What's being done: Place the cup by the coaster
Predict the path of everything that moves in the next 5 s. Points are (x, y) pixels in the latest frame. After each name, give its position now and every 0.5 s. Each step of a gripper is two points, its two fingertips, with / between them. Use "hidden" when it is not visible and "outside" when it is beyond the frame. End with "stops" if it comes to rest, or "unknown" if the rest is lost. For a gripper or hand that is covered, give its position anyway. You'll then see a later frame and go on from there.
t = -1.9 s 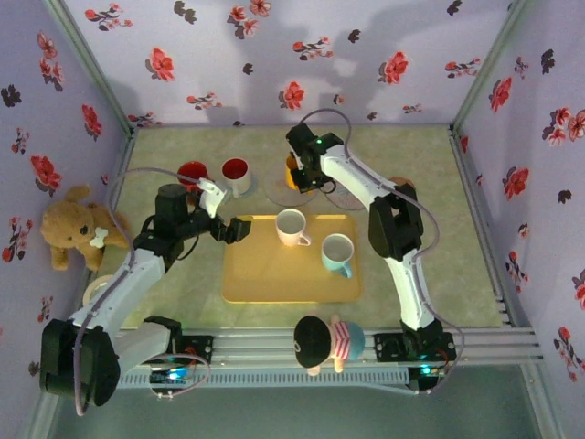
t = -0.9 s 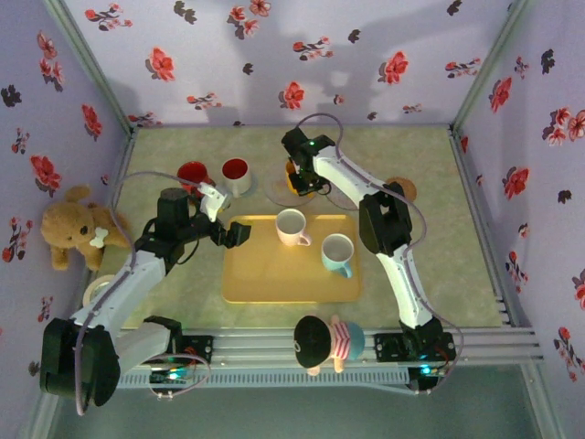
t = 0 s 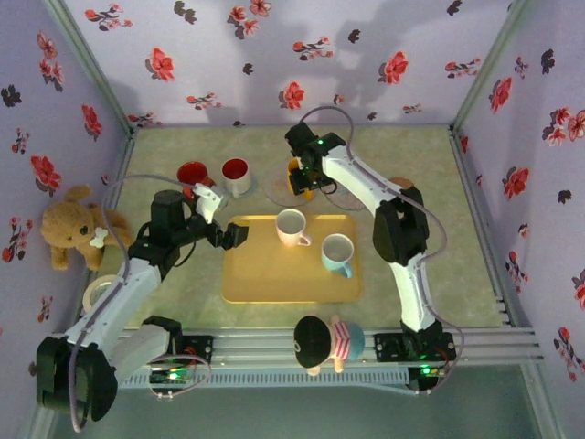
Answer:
pinkish white mug: (292, 228) (292, 228) (292, 228) (292, 228) (291, 228) (289, 227) (289, 223) (293, 206) (316, 186) (341, 177) (357, 176)
robot's left gripper: (227, 203)/(249, 223) (220, 201)/(243, 225) (221, 222)/(242, 248) (224, 232)/(244, 258) (224, 234)/(244, 259) (224, 234)/(244, 258) (223, 233)/(243, 257) (219, 218)/(241, 245) (228, 196)/(250, 221) (239, 189)/(260, 214) (245, 191)/(265, 215)
robot's right gripper: (300, 189)/(318, 183) (301, 190)/(332, 178) (304, 230)/(327, 211) (297, 245)/(313, 228) (298, 249)/(308, 238) (299, 245)/(305, 239) (301, 240)/(304, 237) (301, 227)/(305, 224) (321, 204)/(326, 202) (356, 193)/(360, 192) (357, 192)/(362, 191)

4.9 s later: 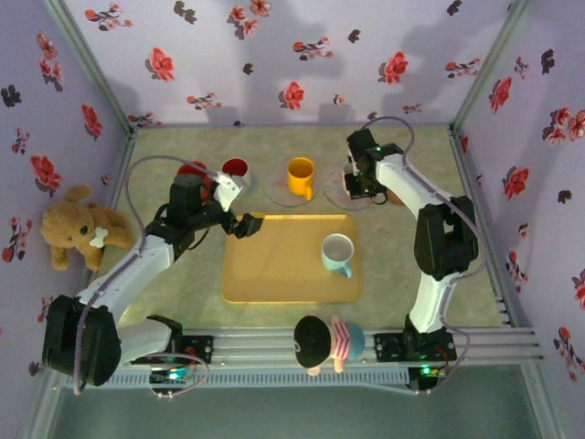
light blue mug: (337, 254) (337, 254) (337, 254) (337, 254) (337, 254) (337, 254) (337, 254) (337, 254) (337, 254) (338, 250) (348, 233)
robot's left gripper: (244, 191)/(264, 214) (246, 194)/(266, 217) (246, 193)/(266, 215) (246, 190)/(266, 212) (245, 182)/(265, 209) (244, 194)/(262, 224) (239, 220)/(258, 248) (239, 232)/(257, 259) (239, 237)/(257, 263) (239, 236)/(258, 262) (239, 217)/(258, 245)
robot's right gripper: (358, 194)/(363, 193) (357, 189)/(362, 189) (354, 188)/(362, 187) (347, 179)/(374, 179) (341, 182)/(374, 179) (341, 217)/(375, 210) (334, 257)/(363, 247) (336, 273)/(357, 267) (335, 272)/(349, 269) (341, 269)/(345, 268) (350, 252)/(355, 251)

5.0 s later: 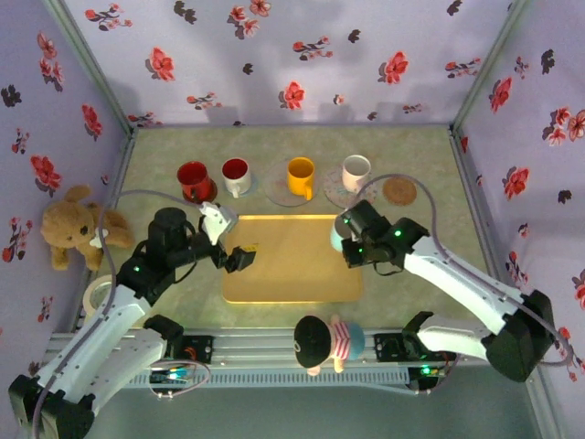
light blue mug: (346, 234) (365, 216) (384, 198) (403, 179) stops
robot's left gripper: (239, 217)/(258, 245) (239, 190)/(264, 215) (252, 178)/(277, 199) (259, 179)/(283, 197) (260, 175)/(284, 194) (257, 174)/(282, 192) (225, 156)/(257, 172) (145, 191)/(183, 189) (145, 214)/(179, 208) (152, 217)/(184, 211) (155, 205)/(187, 200)
robot's right gripper: (350, 253)/(355, 252) (385, 215)/(389, 216) (397, 198)/(402, 199) (398, 190)/(402, 191) (398, 191)/(402, 192) (394, 184)/(411, 189) (397, 164)/(430, 175) (408, 191)/(441, 204) (408, 207)/(440, 219) (399, 206)/(430, 214) (396, 202)/(426, 209)

